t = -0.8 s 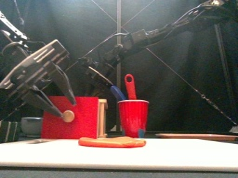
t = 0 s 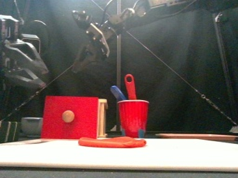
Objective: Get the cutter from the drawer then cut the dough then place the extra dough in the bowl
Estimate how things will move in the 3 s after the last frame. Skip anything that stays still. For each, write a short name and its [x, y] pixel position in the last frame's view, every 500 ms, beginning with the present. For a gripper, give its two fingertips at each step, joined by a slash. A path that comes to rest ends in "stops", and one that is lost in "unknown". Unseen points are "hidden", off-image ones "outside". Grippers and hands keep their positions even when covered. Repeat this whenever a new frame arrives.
round metal cutter with handle: hidden hidden hidden hidden hidden [72, 104] [78, 86]
robot's left gripper: [27, 65]/[28, 46] [26, 59]/[22, 40] [26, 60]/[23, 41] stops
robot's right gripper: [75, 56]/[75, 57] [71, 60]/[77, 67] [74, 79]/[79, 84] [76, 88]/[81, 92] [76, 88]/[79, 89] [75, 76]/[78, 78] [78, 62]/[80, 64]

